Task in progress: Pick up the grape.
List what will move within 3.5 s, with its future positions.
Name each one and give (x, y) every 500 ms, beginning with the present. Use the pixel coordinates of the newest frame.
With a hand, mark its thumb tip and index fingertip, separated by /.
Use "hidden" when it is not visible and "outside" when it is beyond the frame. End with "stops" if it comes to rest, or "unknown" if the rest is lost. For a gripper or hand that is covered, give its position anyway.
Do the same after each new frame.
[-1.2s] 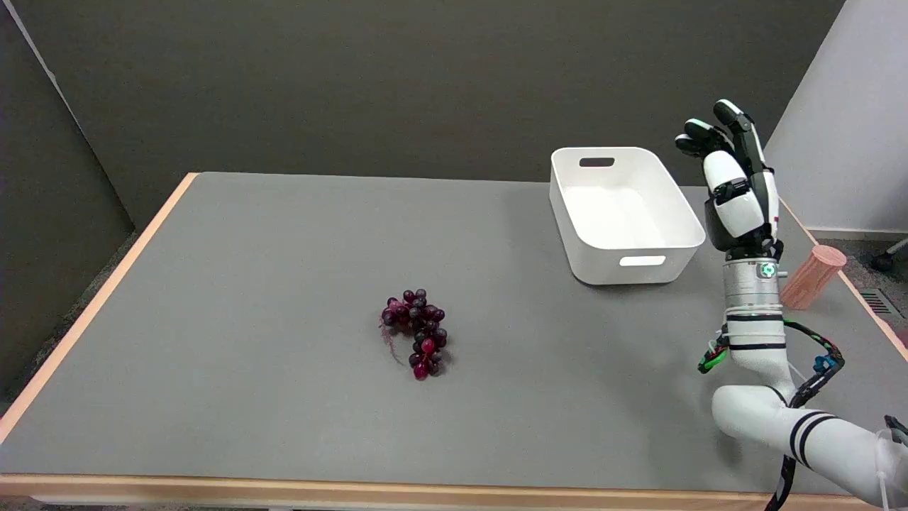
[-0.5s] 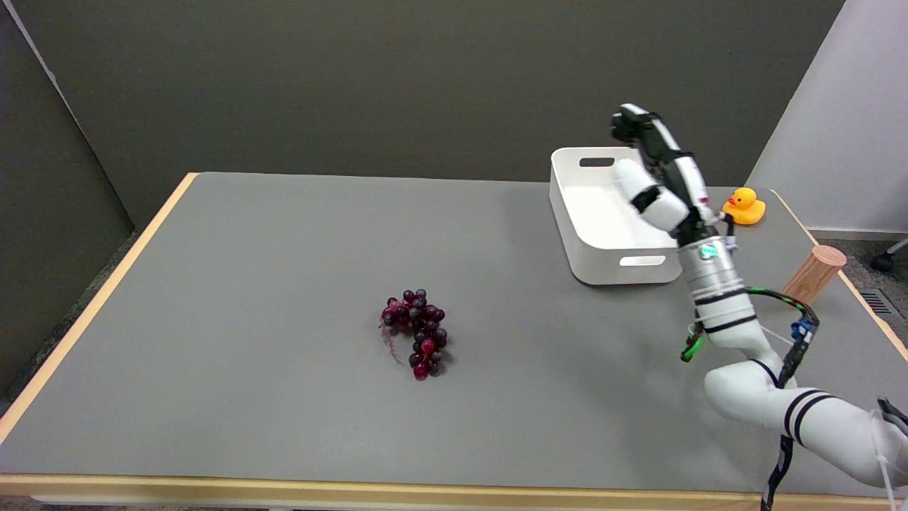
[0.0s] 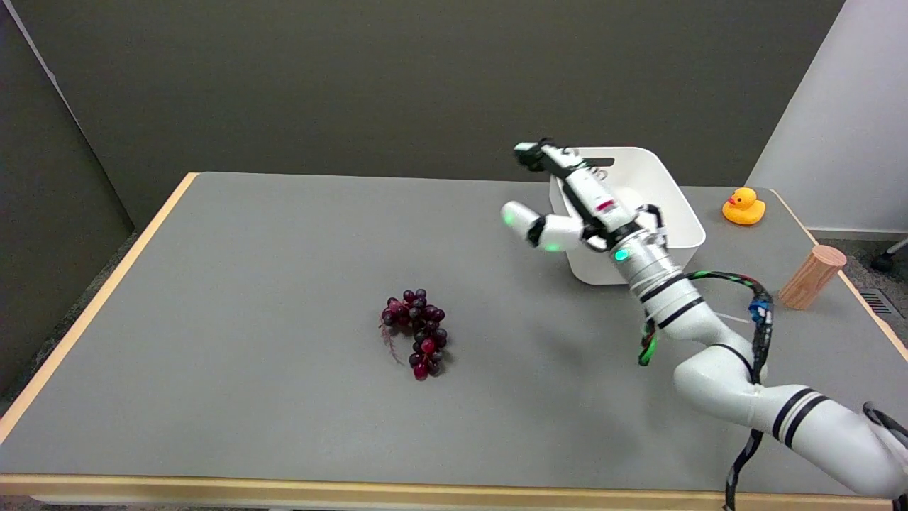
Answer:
white five-fingered robot hand: (506, 212)/(516, 149) (444, 274)/(450, 205) (401, 318)/(403, 237) (392, 343)/(396, 265) (396, 347)/(401, 275) (398, 345)/(405, 280) (403, 343)/(412, 288) (407, 341)/(418, 295)

